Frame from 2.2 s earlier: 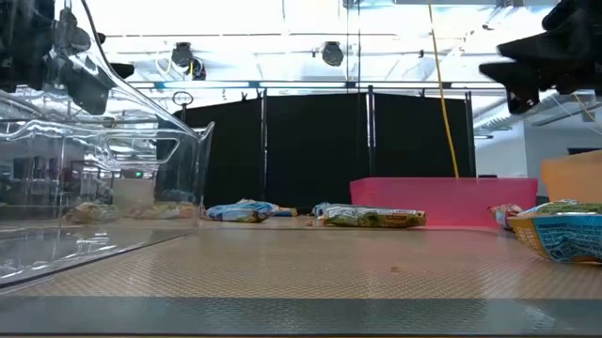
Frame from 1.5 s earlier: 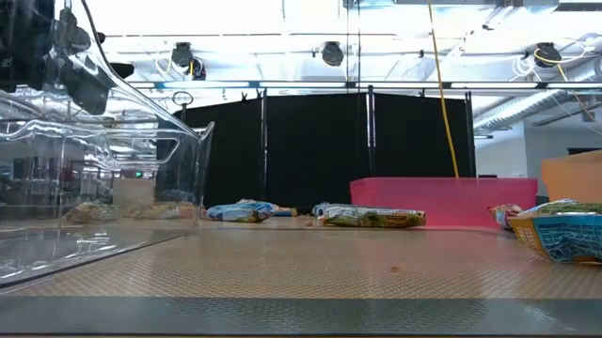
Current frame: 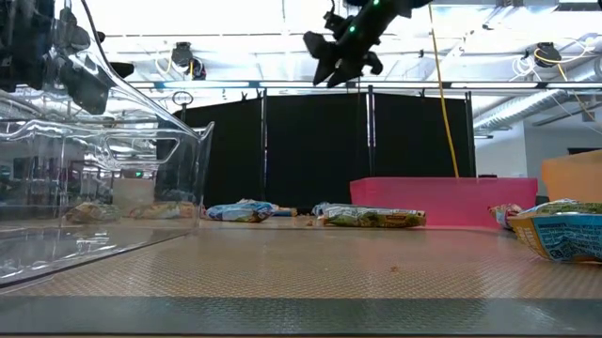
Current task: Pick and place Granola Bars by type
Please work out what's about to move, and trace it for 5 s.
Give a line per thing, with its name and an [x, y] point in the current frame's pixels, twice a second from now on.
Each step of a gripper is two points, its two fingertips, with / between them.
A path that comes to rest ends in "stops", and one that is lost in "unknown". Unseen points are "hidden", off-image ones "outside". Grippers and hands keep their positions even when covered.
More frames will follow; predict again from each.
blue and purple granola bar: [331, 211] [331, 211] [331, 211] [331, 211] [331, 211] [331, 211] [331, 211] [331, 211] [328, 211] [326, 207] [322, 174]
robot's right gripper: [314, 84]/[326, 86] [304, 107]/[320, 108] [313, 109]/[328, 113] [302, 133]/[319, 136] [301, 170]/[317, 169] [313, 187]/[330, 187] [314, 189]/[330, 189] [314, 208]/[331, 208] [317, 211]/[327, 211] [319, 211]/[322, 211] [315, 174]/[315, 174]

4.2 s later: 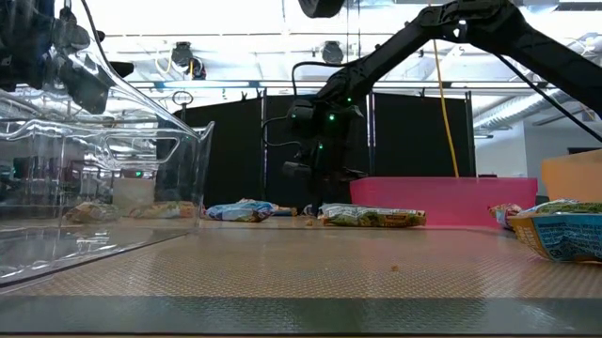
blue and purple granola bar: [326, 210] [326, 206] [320, 153] [352, 107] [406, 73] [454, 76] [463, 120] [464, 153] [473, 178] hidden hidden
robot's right gripper: [318, 212]/[324, 212] [324, 205]/[325, 205] [317, 152]/[318, 153] [347, 110]/[347, 110] [398, 76]/[398, 76] [445, 81]/[446, 81] [456, 129]/[457, 129] [452, 157]/[452, 157] [463, 185]/[463, 185] [470, 200]/[470, 200] [464, 201]/[472, 201]

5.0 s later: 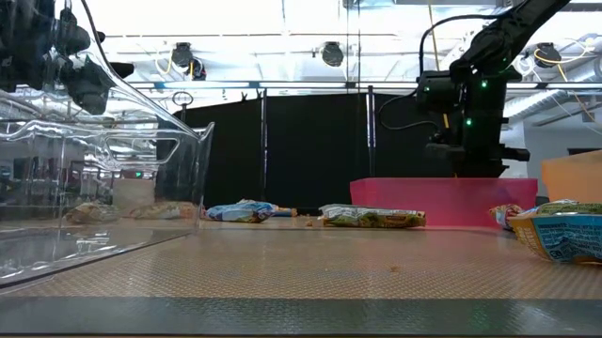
robot's left gripper: [130, 67]/[101, 38] [130, 67]/[101, 38] [130, 67]/[101, 38] [130, 67]/[101, 38] [130, 67]/[101, 38] [130, 67]/[101, 38] [130, 67]/[101, 38] [131, 66]/[101, 40] [131, 57]/[101, 25] [130, 54]/[102, 15] [130, 54]/[102, 15]
robot's right gripper: [464, 201]/[472, 201] [459, 201]/[473, 200] [414, 145]/[427, 149] [389, 91]/[401, 98] [381, 54]/[388, 64] [373, 33]/[379, 46] [372, 30]/[376, 43] [370, 18]/[372, 33] outside/[357, 6] [360, 12]/[365, 24] [385, 63]/[390, 69]

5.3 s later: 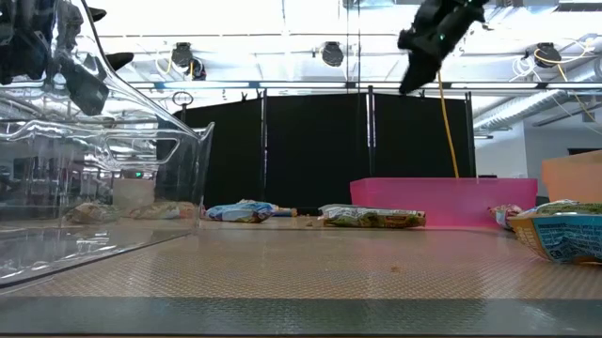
robot's right gripper: [400, 90]/[402, 95] [404, 132]/[404, 134] [410, 157]/[409, 158] [422, 178]/[416, 176] [433, 191]/[424, 188] [439, 202]/[427, 199] [441, 209]/[428, 205] [435, 209]/[422, 204] [437, 209]/[424, 204] [428, 202]/[417, 199] [430, 211]/[418, 208]

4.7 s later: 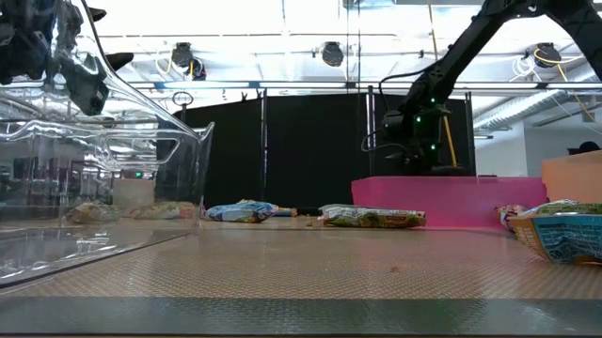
light blue granola bar: hidden hidden hidden hidden [407, 118] [410, 110] [416, 126] [426, 171] hidden hidden hidden
robot's right gripper: [430, 208]/[417, 204] [429, 211]/[420, 209] [426, 209]/[425, 209] [409, 165]/[408, 165] [414, 108]/[414, 108] [421, 92]/[422, 92] [424, 132]/[424, 132] [436, 180]/[436, 180] [447, 208]/[448, 207] [426, 204]/[438, 205] [412, 177]/[429, 182]

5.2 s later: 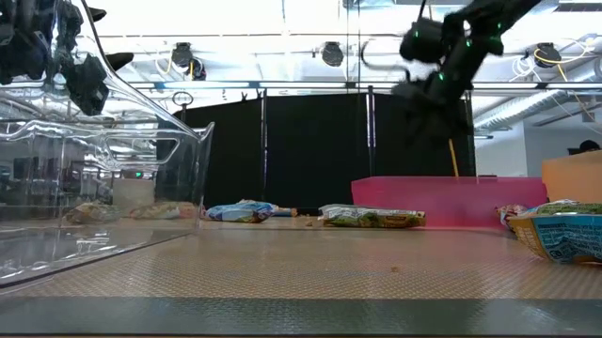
robot's right gripper: [396, 146]/[413, 154] [345, 47]/[358, 62] [311, 13]/[322, 28] [282, 30]/[293, 42] [258, 59]/[270, 68] [242, 100]/[255, 107] [235, 142]/[251, 146] [235, 171]/[253, 174] [237, 194]/[255, 195] [233, 195]/[250, 195] [237, 208]/[255, 207]

